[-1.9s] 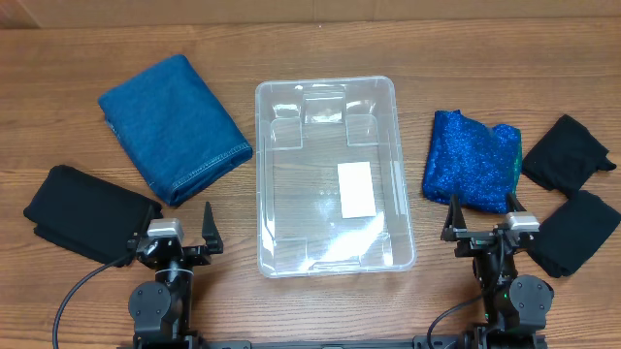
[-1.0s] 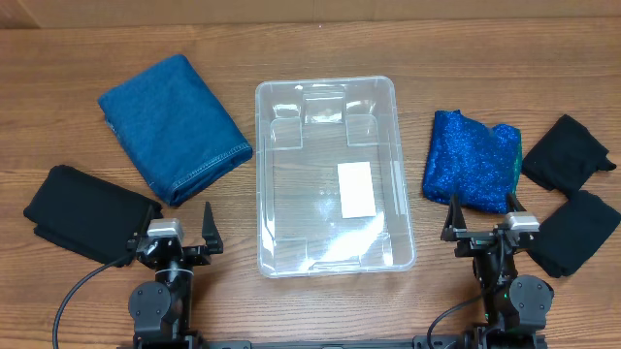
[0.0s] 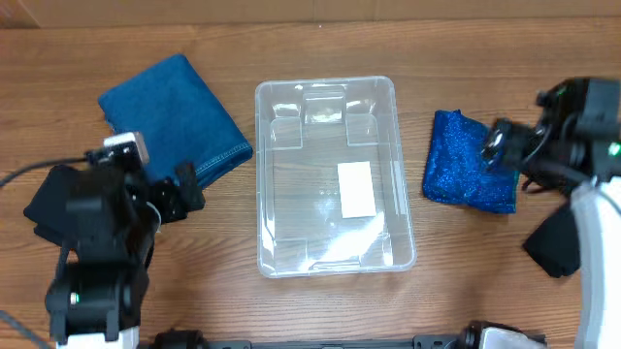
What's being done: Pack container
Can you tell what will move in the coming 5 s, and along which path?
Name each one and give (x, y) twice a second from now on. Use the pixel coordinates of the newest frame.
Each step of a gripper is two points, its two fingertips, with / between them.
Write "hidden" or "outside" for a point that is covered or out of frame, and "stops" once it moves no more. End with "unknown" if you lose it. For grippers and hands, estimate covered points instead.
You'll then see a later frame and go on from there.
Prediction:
blue sequined cloth: (472, 162) (472, 162) (472, 162) (450, 150) (401, 106) (311, 146) (319, 156) stops
small black cloth: (565, 155) (565, 155) (565, 155) (565, 155) (565, 155) (565, 155) (565, 155) (565, 155) (565, 155) (502, 153) (423, 149)
robot's right gripper: (474, 142)/(528, 155) (500, 156)/(538, 179) (477, 160)/(510, 179) (467, 164)/(471, 166) (369, 105)/(373, 104) (300, 136)/(303, 136) (342, 109)/(395, 107) (615, 95)/outside (559, 135)/(587, 168) (540, 144)/(541, 146) (442, 86)/(445, 86)

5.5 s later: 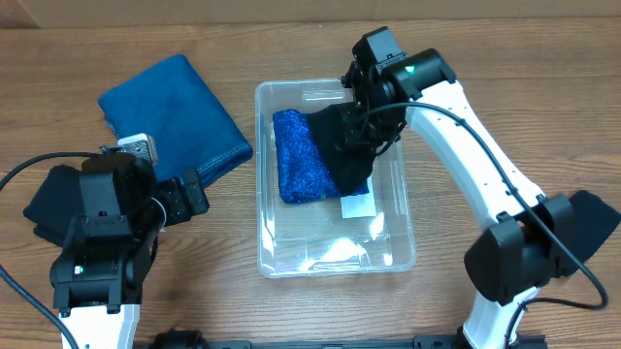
small black cloth: (344, 146) (357, 157) (362, 159) stops
folded black cloth: (572, 233) (572, 233) (572, 233) (572, 233) (572, 233) (572, 233) (569, 229) (516, 221) (428, 212) (360, 206) (369, 216)
robot's right gripper: (332, 147)/(335, 147) (356, 151)/(378, 149) (368, 131)/(376, 130) (362, 167)/(373, 164) (549, 84)/(601, 124) (588, 219)/(593, 268) (569, 211)/(573, 255) (550, 219)/(550, 221) (412, 133)/(414, 134) (370, 222)/(373, 222) (370, 210)/(392, 207)

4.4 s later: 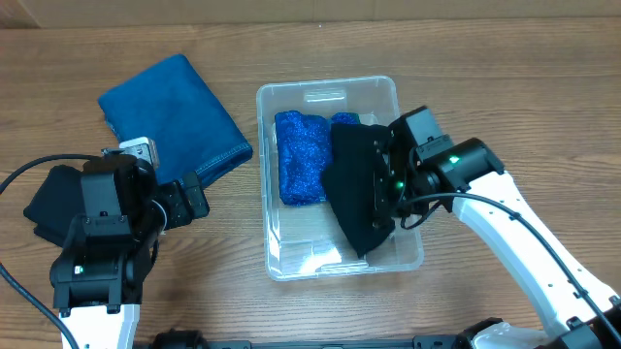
folded black cloth: (358, 205) (367, 214) (371, 218) (368, 219) (359, 222) stops
large folded black cloth: (92, 214) (92, 214) (92, 214) (92, 214) (92, 214) (92, 214) (92, 214) (92, 213) (99, 209) (126, 183) (227, 171)
robot's left gripper: (144, 195)/(198, 180) (144, 195)/(198, 180) (144, 195)/(198, 180) (89, 274)/(124, 224) (85, 279)/(117, 228) (56, 270)/(73, 217) (83, 259)/(97, 215) (86, 266)/(99, 222) (103, 236)/(106, 221) (108, 209)/(108, 207) (219, 177)/(221, 176)
robot's right gripper: (364, 210)/(366, 210) (372, 220)/(394, 218) (468, 107)/(521, 130) (432, 172)/(479, 183) (403, 183)/(451, 184) (432, 173)/(479, 183) stops

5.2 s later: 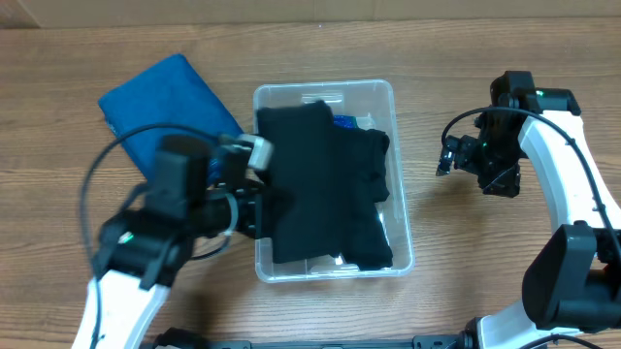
clear plastic bin: (331, 180) (331, 180) (331, 180) (325, 182) (320, 183) (316, 185) stops
small black cloth: (358, 165) (358, 165) (358, 165) (355, 168) (353, 171) (351, 173) stops
folded black cloth: (355, 224) (355, 224) (355, 224) (349, 227) (343, 231) (339, 233) (336, 235) stops
large folded black cloth: (305, 182) (297, 198) (319, 157) (312, 178) (304, 199) (298, 213) (292, 215) stops
folded blue jeans: (175, 129) (175, 129) (175, 129) (175, 129) (175, 129) (175, 129) (175, 129) (175, 129) (175, 129) (178, 126) (184, 112)
robot's left gripper: (283, 195)/(285, 195) (288, 205)/(290, 205) (304, 171)/(306, 171) (306, 225)/(308, 225) (266, 222)/(294, 220) (320, 163)/(320, 163) (318, 241)/(318, 241) (244, 142)/(298, 141) (109, 180)/(136, 145) (146, 167)/(164, 142) (180, 146)/(181, 145)
robot's right gripper: (431, 173)/(478, 183) (476, 169)/(524, 191) stops

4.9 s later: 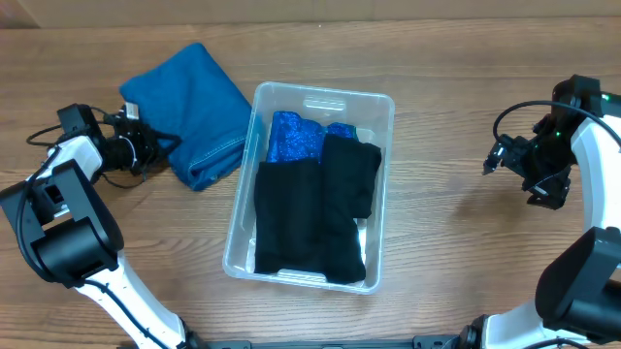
folded blue jeans: (191, 115) (155, 98) (215, 133) (275, 168) (310, 189) (309, 190) (307, 192) (311, 193) (310, 193) (308, 192) (305, 192)
robot's left gripper: (178, 143)/(179, 142) (160, 107)/(163, 106) (303, 195)/(306, 198) (281, 182)/(289, 187) (246, 128)/(270, 136) (303, 162)/(303, 162) (286, 160)/(287, 161) (315, 237)/(316, 237) (263, 164)/(284, 168) (151, 156)/(211, 143) (152, 158)/(212, 145)
robot's right gripper: (476, 170)/(524, 190) (476, 169)/(523, 190) (476, 170)/(523, 191) (476, 170)/(523, 191) (476, 170)/(523, 191) (476, 170)/(523, 191) (476, 170)/(523, 191) (476, 170)/(523, 191) (462, 167)/(495, 178) (352, 142)/(382, 138) (329, 131)/(361, 124)

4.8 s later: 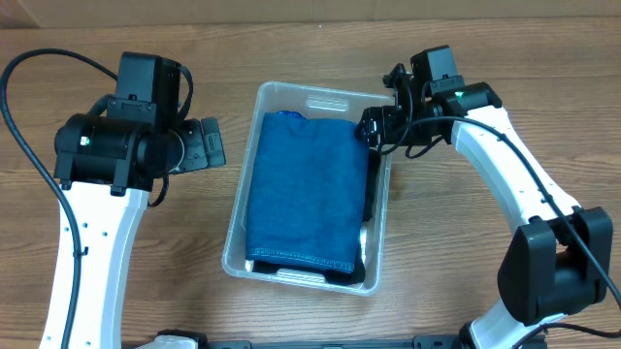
clear plastic bin: (313, 188) (307, 186) (300, 184) stops
blue sequined cloth: (311, 162) (303, 160) (295, 159) stops
small black cloth: (351, 180) (343, 178) (335, 175) stops
robot's left gripper: (152, 158)/(212, 145) (152, 158)/(212, 145) (137, 114)/(193, 99) (135, 173)/(195, 162) (133, 279)/(193, 269) (133, 280)/(193, 269) (134, 280)/(194, 269) (134, 280)/(194, 269) (133, 280)/(193, 269) (147, 212)/(205, 209) (171, 201)/(224, 208)
robot's right gripper: (343, 138)/(378, 132) (332, 128)/(369, 120) (397, 84)/(447, 81) (441, 102)/(498, 107) (462, 221)/(518, 225) (462, 207)/(518, 209) (447, 189)/(498, 186) (442, 193)/(491, 190) stops

